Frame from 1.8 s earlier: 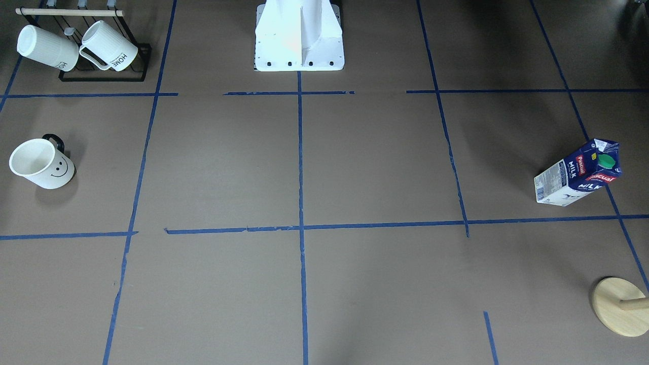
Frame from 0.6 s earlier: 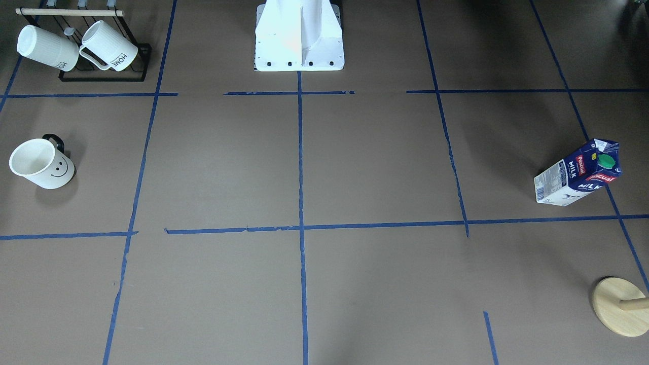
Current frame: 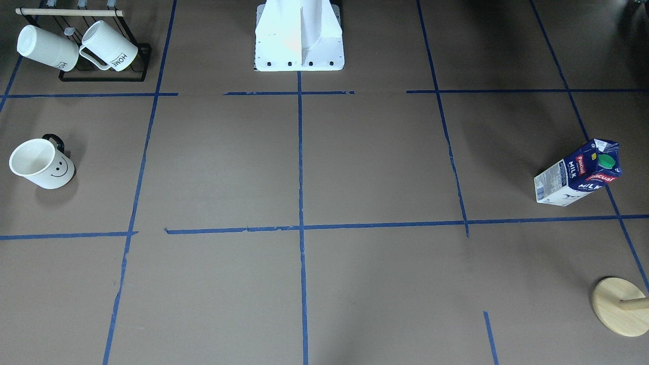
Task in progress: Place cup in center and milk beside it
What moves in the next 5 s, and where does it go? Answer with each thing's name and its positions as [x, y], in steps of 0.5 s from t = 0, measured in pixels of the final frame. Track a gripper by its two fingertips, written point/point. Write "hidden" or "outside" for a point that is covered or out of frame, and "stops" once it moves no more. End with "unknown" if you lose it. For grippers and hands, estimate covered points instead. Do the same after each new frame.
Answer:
white smiley mug with black handle: [43, 163] [43, 163] [43, 163] [43, 163] [43, 163] [43, 163] [46, 162] [49, 159] [53, 152] [155, 155] [222, 171]
robot's right gripper: outside outside outside outside [21, 163]/outside [34, 162]/outside [39, 166]/[12, 167] [28, 166]/[26, 167] [35, 153]/[33, 153] [132, 152]/[130, 151] [235, 179]/[233, 178]

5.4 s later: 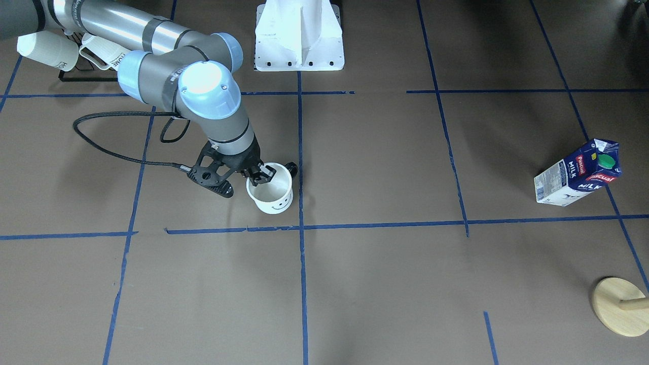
white smiley mug with black handle: [271, 188] [283, 181] [281, 182] stops
robot's left gripper: outside outside outside outside outside outside/[648, 131] [630, 151]/[589, 146] [630, 154]/[590, 149] [629, 158]/[589, 154] [617, 160]/[579, 157] [614, 162]/[577, 159]
robot's right gripper: [259, 180]/[257, 179] [268, 175]/[267, 174] [271, 175]/[264, 172] [280, 177]/[253, 166] [274, 179]/[241, 166] [242, 175]/[207, 162] [226, 166]/[189, 155] [218, 166]/[181, 154] [201, 162]/[163, 150] [180, 156]/[139, 145] [158, 155]/[116, 145]

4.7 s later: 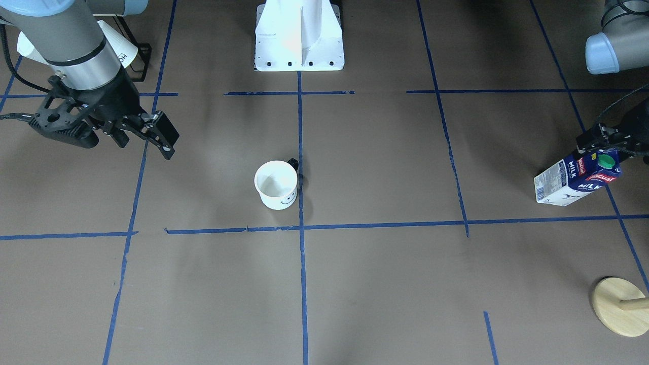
blue and white milk carton: [576, 174] [574, 171] [572, 167] [557, 165] [499, 168] [430, 168] [361, 167] [330, 168] [324, 169] [318, 169] [318, 169]
robot's left gripper: [615, 161]/[577, 157] [611, 164]/[578, 161] [604, 161]/[586, 160] [595, 151]/[576, 150] [506, 153]/[487, 153] [403, 148]/[385, 149] [357, 161]/[338, 162] [334, 163]/[316, 163] [329, 163]/[311, 164] [339, 158]/[301, 159] [360, 149]/[316, 152]
robot's right gripper: [170, 155]/[129, 145] [150, 155]/[107, 145] [138, 157]/[95, 147] [87, 154]/[41, 148] outside outside stops

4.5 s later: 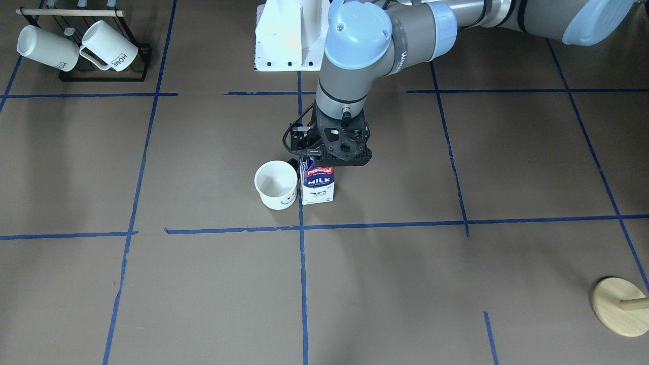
robot's left gripper: [337, 159]/[302, 160] [356, 150]/[312, 153] [445, 143]/[399, 144] [591, 131]/[544, 128] outside outside outside outside outside stops

